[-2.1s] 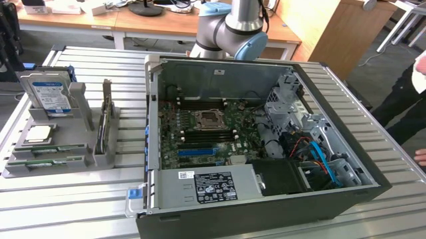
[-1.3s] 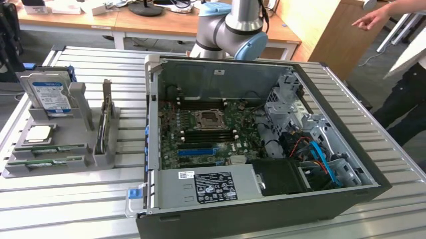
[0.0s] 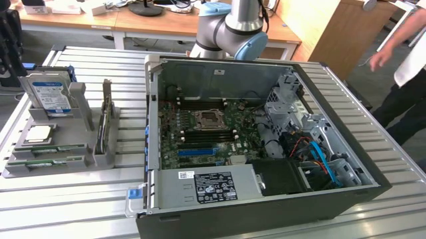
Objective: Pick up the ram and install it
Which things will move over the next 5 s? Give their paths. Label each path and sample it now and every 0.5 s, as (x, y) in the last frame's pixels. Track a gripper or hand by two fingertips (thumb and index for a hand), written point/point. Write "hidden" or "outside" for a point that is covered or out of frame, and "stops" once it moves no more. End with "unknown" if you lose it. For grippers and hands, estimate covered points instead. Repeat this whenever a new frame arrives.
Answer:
black robot gripper: (11, 86)/(21, 75) (13, 90)/(22, 78) (15, 93)/(24, 81) (17, 96)/(25, 84) (18, 98)/(27, 87) (20, 101)/(28, 90) (22, 103)/(29, 92) (23, 106)/(31, 95) (25, 109)/(33, 98) (27, 112)/(34, 100) (29, 114)/(35, 103)
human hand on the left: (381, 65)/(372, 70) (400, 70)/(394, 69) (408, 49)/(402, 42) (396, 49)/(390, 45) (382, 52)/(377, 53) outside outside outside outside outside outside

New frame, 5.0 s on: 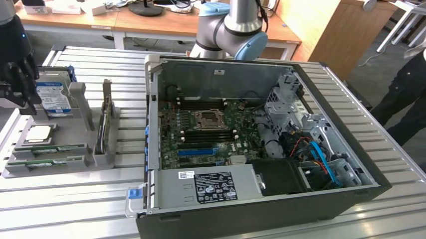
black robot gripper: (29, 114)/(35, 103) (30, 116)/(37, 105) (32, 119)/(38, 107) (33, 121)/(39, 110) (32, 124)/(38, 113) (31, 127)/(37, 116) (30, 130)/(36, 118) (29, 132)/(36, 120) (28, 134)/(35, 122) (28, 136)/(34, 123) (27, 138)/(33, 125)

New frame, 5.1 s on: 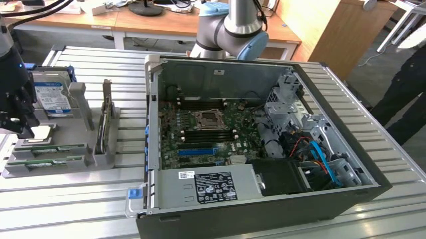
black robot gripper: (27, 138)/(33, 125) (28, 140)/(34, 127) (29, 142)/(36, 129) (30, 144)/(37, 131) (31, 145)/(38, 133) (31, 147)/(37, 134) (31, 148)/(37, 136) (30, 150)/(36, 137) (30, 151)/(36, 138) (31, 153)/(37, 140) (32, 154)/(38, 142)

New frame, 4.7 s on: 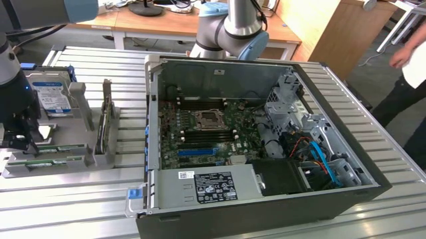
black robot gripper: (31, 153)/(37, 141) (32, 155)/(38, 142) (33, 157)/(39, 144) (34, 158)/(40, 145) (34, 158)/(40, 145) (33, 159)/(39, 146) (33, 160)/(39, 147) (34, 160)/(40, 147) (36, 160)/(42, 147) (40, 160)/(46, 147) (45, 160)/(51, 147)

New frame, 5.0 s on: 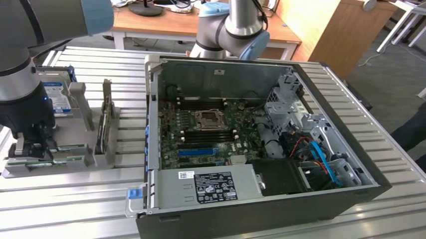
black robot gripper: (45, 160)/(51, 147) (48, 160)/(54, 147) (50, 160)/(55, 147) (51, 161)/(56, 148) (51, 162)/(56, 150) (52, 164)/(57, 151) (53, 165)/(57, 152) stops
human hand on the right: outside outside outside outside outside outside (387, 61)/(376, 39) (349, 52)/(333, 26) (341, 55)/(323, 35) (341, 60)/(321, 46) outside

